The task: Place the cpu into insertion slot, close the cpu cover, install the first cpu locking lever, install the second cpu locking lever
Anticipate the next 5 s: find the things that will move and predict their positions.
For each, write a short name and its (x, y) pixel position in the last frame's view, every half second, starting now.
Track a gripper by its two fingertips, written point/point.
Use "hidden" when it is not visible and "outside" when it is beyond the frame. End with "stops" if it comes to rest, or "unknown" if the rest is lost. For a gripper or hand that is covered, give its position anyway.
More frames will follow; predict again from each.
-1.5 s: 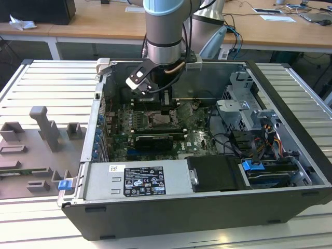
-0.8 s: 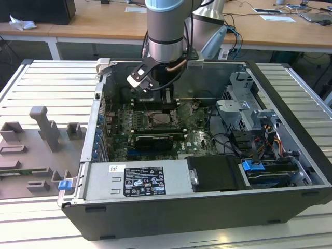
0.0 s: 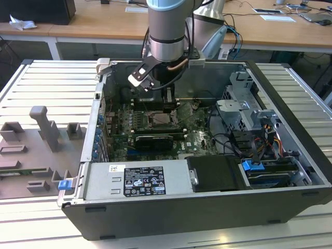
gripper: (168, 113)/(168, 113) (171, 109)/(171, 109) (174, 108)/(174, 108) (177, 107)/(177, 107) (180, 106)/(180, 106) (184, 106)/(184, 106) (189, 106)/(189, 106) (193, 107)/(193, 106) (196, 107)/(196, 107) (198, 107)/(198, 107) (198, 108)/(198, 108)

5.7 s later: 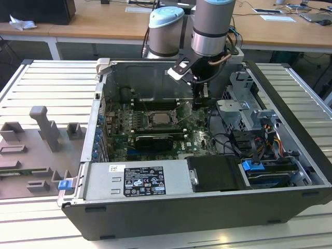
metal CPU socket cover: (183, 112) (181, 112) (179, 111) (177, 111) (175, 111) (171, 113) (167, 115) (163, 117) stops
metal CPU locking lever: (145, 106) (145, 106) (145, 106) (145, 106) (145, 106) (149, 107) (153, 107) (156, 107) stops
gripper: (196, 109)/(196, 109) (194, 108)/(194, 108) (190, 109)/(190, 108) (189, 109)/(189, 108) (188, 109)/(188, 108) (185, 109)/(185, 108) (179, 109)/(179, 109) (174, 112)/(174, 112) (171, 113)/(171, 113) (167, 113)/(167, 113) (166, 113)/(166, 113)

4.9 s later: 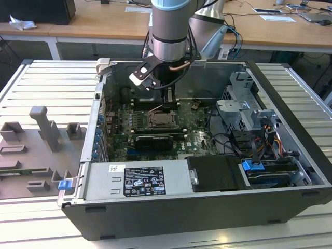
gripper: (166, 113)/(166, 113) (166, 113)/(166, 113) (166, 113)/(166, 113) (166, 107)/(166, 107) stops

